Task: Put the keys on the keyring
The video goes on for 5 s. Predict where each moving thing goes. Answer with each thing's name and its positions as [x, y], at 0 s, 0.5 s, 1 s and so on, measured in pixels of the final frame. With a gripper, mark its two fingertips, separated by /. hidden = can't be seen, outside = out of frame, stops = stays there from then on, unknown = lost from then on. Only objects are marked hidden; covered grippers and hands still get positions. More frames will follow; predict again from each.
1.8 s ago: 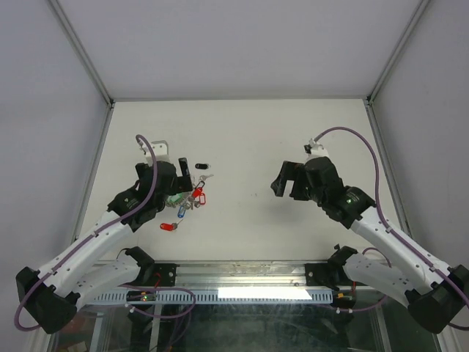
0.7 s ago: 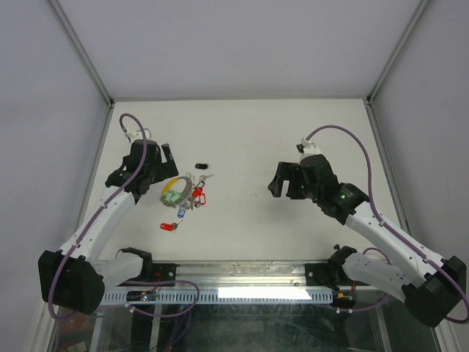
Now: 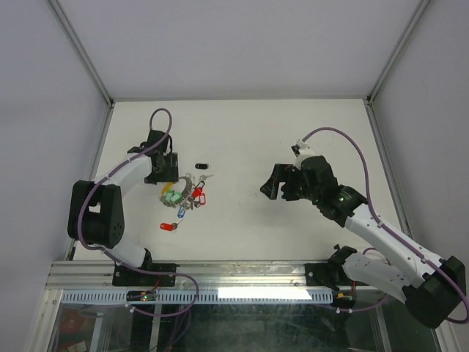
large metal keyring with yellow grip and green tags: [177, 191] [177, 191] [178, 190] [188, 182] [191, 180] [190, 180] [188, 180] [184, 181] stops
robot's left gripper: [157, 183]/[174, 182] [162, 189]/[174, 189] [166, 187]/[172, 187] [178, 175]/[185, 176] [187, 157]/[197, 159] [192, 167]/[204, 169] [182, 179]/[197, 178] [174, 176]/[189, 175] [183, 158]/[193, 158] [184, 163]/[191, 163] [189, 165]/[192, 165]

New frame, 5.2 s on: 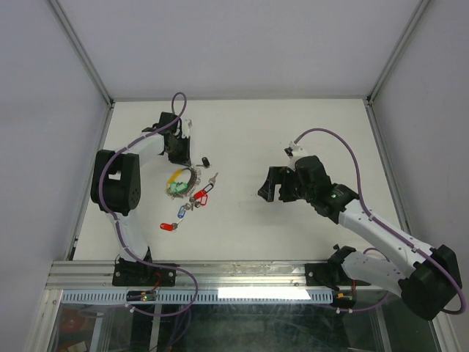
large metal keyring with yellow grip and green tags: [182, 181] [182, 181] [183, 179] [194, 175] [222, 173] [246, 188] [262, 208] [273, 223] stops
robot's left gripper: [190, 165]/[191, 165] [191, 165]/[191, 165] [192, 159]/[192, 159] [203, 156]/[203, 157] [222, 154]/[223, 154] [253, 170]/[254, 171] [271, 199]/[271, 200] [289, 227]/[289, 228] [293, 230]/[295, 234] [285, 217]/[289, 223] [286, 225]/[290, 232]
robot's right gripper: [259, 192]/[278, 190] [259, 192]/[278, 190] [259, 193]/[278, 191] [260, 189]/[281, 188] [278, 173]/[301, 175] [292, 171]/[316, 173] [302, 172]/[326, 176] [305, 173]/[329, 177] [310, 176]/[334, 180] [306, 188]/[328, 195] [312, 187]/[332, 196]

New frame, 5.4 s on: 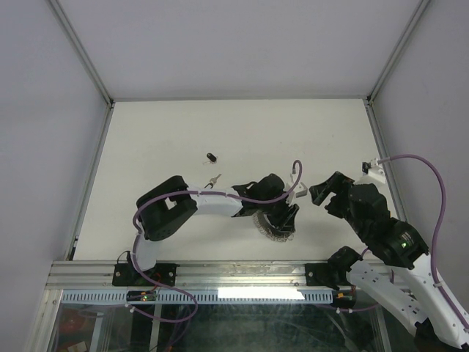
large metal keyring with yellow grip and green tags: [274, 225] [274, 225] [274, 225] [274, 225] [275, 226] [272, 218] [270, 211] [257, 199] [248, 192] stops
robot's left gripper: [290, 224]/[294, 230] [290, 226]/[294, 232] [292, 228]/[295, 232] [294, 229]/[295, 232] [295, 230]/[295, 231] [294, 215]/[294, 216] [282, 203]/[282, 204] [262, 188]/[263, 188] [249, 179]/[249, 179] stops
robot's right gripper: [312, 188]/[332, 196] [312, 187]/[332, 196] [312, 187]/[332, 197] [313, 188]/[333, 197] [314, 188]/[333, 197] [315, 182]/[337, 191] [303, 179]/[321, 179] [284, 182]/[295, 174] [268, 182]/[273, 176] [258, 181]/[265, 171] [260, 174]/[268, 166]

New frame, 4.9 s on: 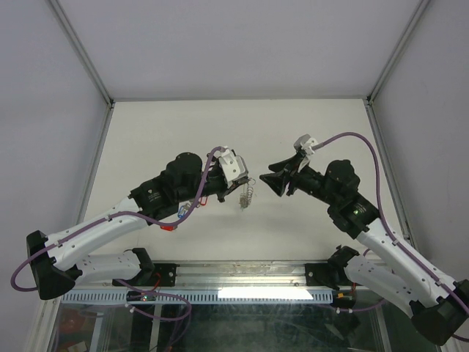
large metal keyring with yellow grip and green tags: [246, 194] [247, 193] [248, 193] [249, 194] [250, 195] [249, 194] [250, 194] [251, 195] [252, 196] [252, 197] [256, 206]
robot's left gripper: [249, 179]/[249, 180] [249, 180]/[249, 180] [249, 180]/[250, 181] [249, 180]/[250, 181] [249, 180]/[250, 181] [250, 181]/[250, 182] [252, 184]/[252, 184] [253, 183]/[253, 183] [255, 182]/[255, 183] [255, 182]/[255, 183] [257, 191]/[257, 192]
robot's right gripper: [260, 175]/[268, 166] [254, 181]/[261, 172] [253, 187]/[258, 177] [256, 186]/[262, 176] [251, 190]/[254, 183] [251, 188]/[251, 188] [256, 188]/[256, 188] [258, 189]/[258, 189] [257, 194]/[258, 190] [262, 204]/[264, 192] [258, 199]/[261, 187]

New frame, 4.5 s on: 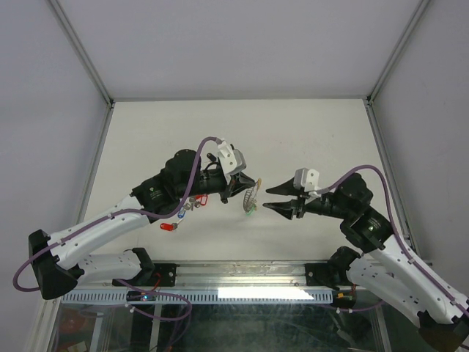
large metal keyring with yellow grip and green tags: [252, 197] [256, 207] [249, 208] [241, 208] [244, 208] [248, 207] [251, 207] [247, 213] [250, 203] [243, 203] [247, 190]
robot's left gripper: [255, 182]/[255, 183] [257, 191]/[257, 192] [258, 194]/[258, 195] [257, 194]/[257, 196] [248, 179]/[250, 187] [251, 184]/[252, 192] [246, 185]/[246, 191] [240, 186]/[241, 191] [237, 192]/[238, 196] [239, 188]/[240, 192] [231, 171]/[232, 174]
robot's right gripper: [262, 203]/[265, 191] [258, 199]/[261, 188] [256, 200]/[257, 195] [256, 197]/[256, 197] [255, 195]/[255, 195] [258, 192]/[258, 192] [259, 185]/[259, 185] [251, 199]/[251, 199] [247, 195]/[247, 195] [247, 187]/[247, 187] [251, 166]/[251, 166]

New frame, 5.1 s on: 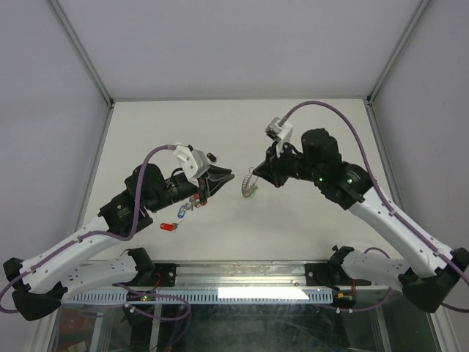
large metal keyring with yellow grip and green tags: [249, 185] [270, 192] [275, 199] [266, 207] [264, 212] [260, 213] [259, 215] [259, 217] [258, 214] [251, 209] [251, 211]
robot's left gripper: [232, 171]/[234, 174] [234, 172]/[235, 175] [242, 179]/[244, 183] [254, 191]/[255, 197] [255, 193]/[257, 202] [257, 197]/[258, 206] [258, 198]/[259, 206] [260, 202]/[260, 204] [260, 202]/[260, 203] [251, 196]/[251, 197] [247, 193]/[247, 194]
robot's right gripper: [254, 171]/[254, 171] [269, 179]/[269, 179] [277, 184]/[277, 184] [268, 194]/[268, 194] [265, 199]/[265, 199] [262, 200]/[262, 200] [260, 202]/[260, 202] [261, 203]/[261, 203] [261, 203]/[261, 202] [259, 202]/[260, 193] [249, 196]/[249, 189]

